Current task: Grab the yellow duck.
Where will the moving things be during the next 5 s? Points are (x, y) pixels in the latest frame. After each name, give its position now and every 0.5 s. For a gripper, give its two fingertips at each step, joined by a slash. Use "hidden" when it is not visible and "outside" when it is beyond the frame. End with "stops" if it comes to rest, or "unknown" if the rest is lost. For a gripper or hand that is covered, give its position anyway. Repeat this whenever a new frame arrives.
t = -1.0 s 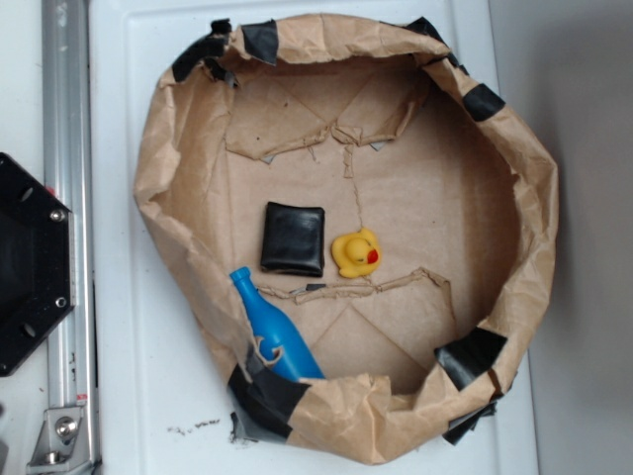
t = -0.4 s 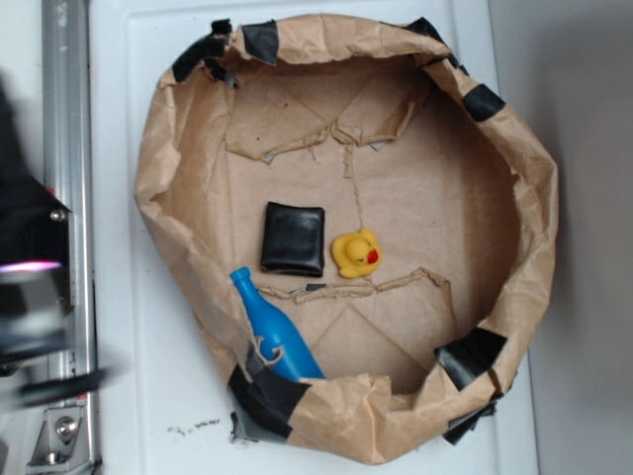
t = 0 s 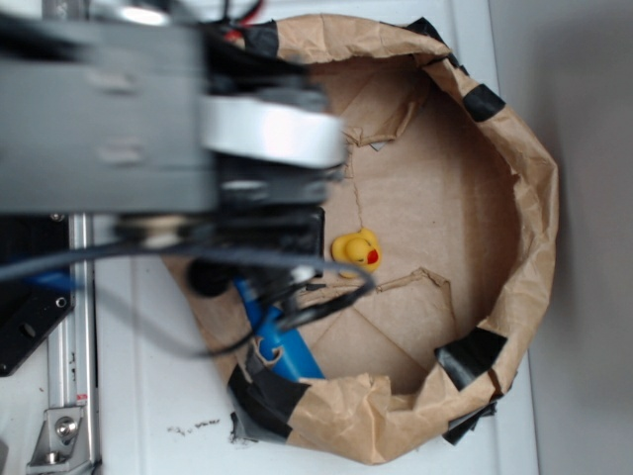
yellow rubber duck: (356, 253) (356, 253) (356, 253) (357, 254) (361, 256) hidden (377, 288) (379, 285) (378, 283) (339, 302) hidden
black leather wallet: (293, 238) (293, 238) (293, 238) (293, 238) (293, 238) hidden (254, 250) (255, 246) (255, 246) hidden hidden
black robot gripper: (289, 292)/(277, 148) (338, 248)/(320, 124) (354, 249)/(337, 127) (370, 254)/(355, 134) (383, 297)/(373, 175) (347, 355)/(348, 236) (324, 351)/(331, 239) (363, 321)/(364, 196) (390, 317)/(390, 188) (389, 329)/(397, 211) (361, 336)/(361, 213)

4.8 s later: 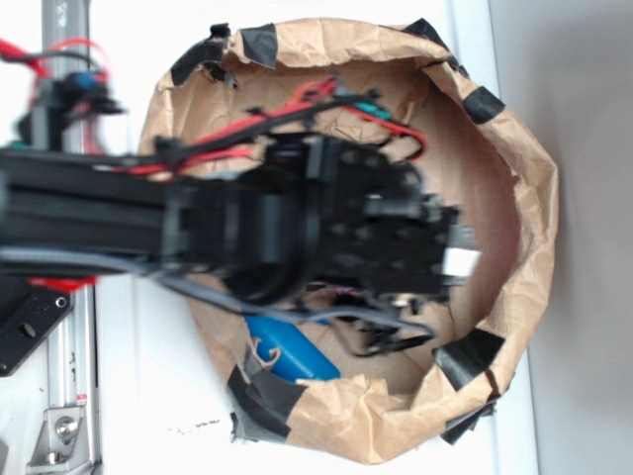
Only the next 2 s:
black robot gripper: (376, 332)/(378, 213) (346, 338)/(345, 215) (352, 320)/(352, 225) (358, 303)/(358, 236) (362, 292)/(362, 242)

